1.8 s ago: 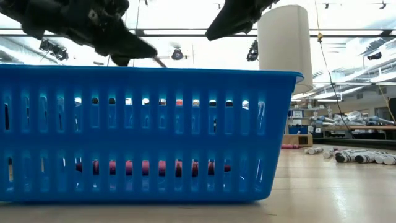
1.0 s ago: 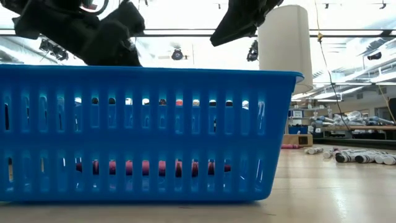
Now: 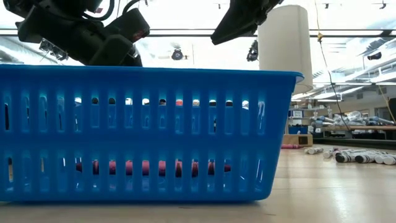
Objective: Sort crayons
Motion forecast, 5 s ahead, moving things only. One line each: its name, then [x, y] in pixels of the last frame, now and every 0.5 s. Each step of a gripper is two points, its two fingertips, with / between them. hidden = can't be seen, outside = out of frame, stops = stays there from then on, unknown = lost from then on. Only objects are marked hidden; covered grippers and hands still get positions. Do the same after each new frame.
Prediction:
robot's left gripper: [165, 97]/[166, 97] [157, 73]/[156, 74] [154, 72]/[153, 74] [153, 103]/[152, 104] [158, 126]/[158, 128] [158, 136]/[154, 139] [159, 138]/[153, 143] [160, 139]/[154, 143] [159, 145]/[154, 148] [161, 139]/[156, 141] [161, 139]/[157, 141]
robot's right gripper: [214, 39]/[215, 42] [223, 74]/[224, 74] [228, 98]/[230, 98] [227, 101]/[229, 101] [221, 93]/[222, 94] [216, 87]/[217, 88] [214, 82]/[214, 83] [210, 76]/[210, 78] [208, 71]/[208, 73] stops

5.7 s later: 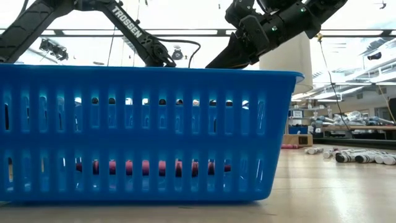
robot's left gripper: [157, 144]/[157, 145] [158, 142]/[158, 143] [161, 120]/[161, 120] [175, 79]/[175, 79] [173, 96]/[173, 96] [170, 119]/[170, 118] [169, 120]/[169, 117] [168, 120]/[167, 116] [181, 113]/[181, 109] [203, 98]/[204, 94] [209, 94]/[210, 89]
robot's right gripper: [207, 68]/[207, 70] [211, 75]/[211, 76] [224, 88]/[224, 88] [234, 93]/[235, 92] [234, 92]/[235, 92] [233, 91]/[234, 90] [233, 90]/[234, 90] [232, 89]/[232, 89] [230, 88]/[231, 87] stops

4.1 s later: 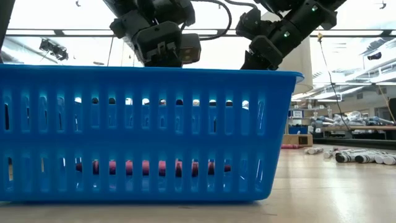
robot's left gripper: [186, 111]/[186, 107] [206, 96]/[207, 91] [209, 94]/[210, 88] [209, 94]/[210, 88] [209, 94]/[210, 88] [205, 96]/[207, 90] [190, 93]/[188, 90] [168, 63]/[165, 59] [155, 59]/[150, 56] [139, 55]/[135, 52] [136, 52]/[132, 47]
robot's right gripper: [230, 87]/[231, 87] [229, 86]/[231, 86] [229, 85]/[230, 86] [229, 86]/[230, 86] [229, 85]/[231, 86] [237, 93]/[237, 93] [239, 96]/[240, 95] [244, 101]/[245, 101] [256, 106]/[257, 105] [264, 111]/[265, 110] [273, 122]/[274, 121]

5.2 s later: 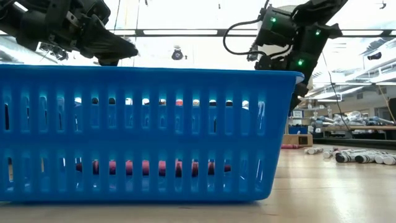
gray crayon: hidden hidden hidden hidden hidden hidden hidden [356, 152] hidden [197, 61] [188, 52]
robot's left gripper: [136, 51]/[133, 46] [136, 51]/[133, 46] [136, 51]/[133, 46] [137, 50]/[133, 45] [135, 55]/[131, 50] [135, 55]/[131, 50] [134, 57]/[131, 52] [128, 57]/[124, 50] [131, 44]/[126, 37] [148, 27]/[144, 20] [161, 34]/[155, 23]
robot's right gripper: [274, 123]/[275, 122] [303, 130]/[302, 131] [353, 119]/[354, 123] outside outside outside outside outside [288, 140]/[289, 140] [221, 83]/[222, 83] [182, 45]/[183, 46]

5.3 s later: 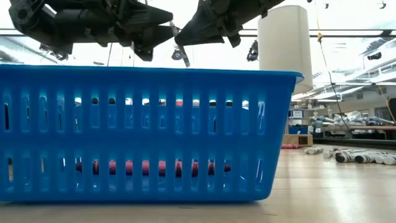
gray crayon: [179, 44] [173, 47] [167, 50] [161, 53] hidden hidden hidden hidden hidden hidden hidden
robot's left gripper: [177, 29]/[171, 16] [183, 26]/[180, 17] [181, 25]/[181, 24] [162, 39]/[160, 36] [67, 23]/[62, 18] outside outside outside outside outside outside
robot's right gripper: [179, 41]/[180, 41] [178, 39]/[179, 40] [176, 37]/[179, 40] [199, 56]/[204, 61] [227, 63]/[232, 65] [226, 63]/[230, 65] [222, 60]/[227, 61] [221, 59]/[226, 61] [222, 59]/[226, 61] [230, 68]/[234, 68] [244, 77]/[248, 75]

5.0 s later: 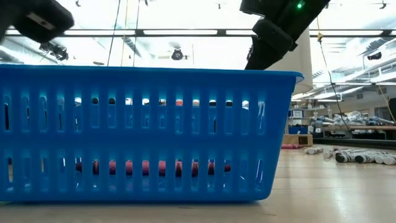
robot's left gripper: outside [53, 65]/[34, 61] [79, 77]/[64, 76] [66, 80]/[49, 80] [95, 49]/[83, 48] [99, 59]/[87, 58] [97, 39]/[86, 36] stops
robot's right gripper: [244, 77]/[248, 75] [272, 91]/[274, 86] [323, 108]/[320, 104] [311, 130]/[308, 126] [290, 141]/[289, 138] [273, 141]/[272, 139] [274, 146]/[273, 144] [274, 139]/[273, 137] [283, 150]/[282, 148] [284, 150]/[284, 150] [283, 147]/[283, 146]

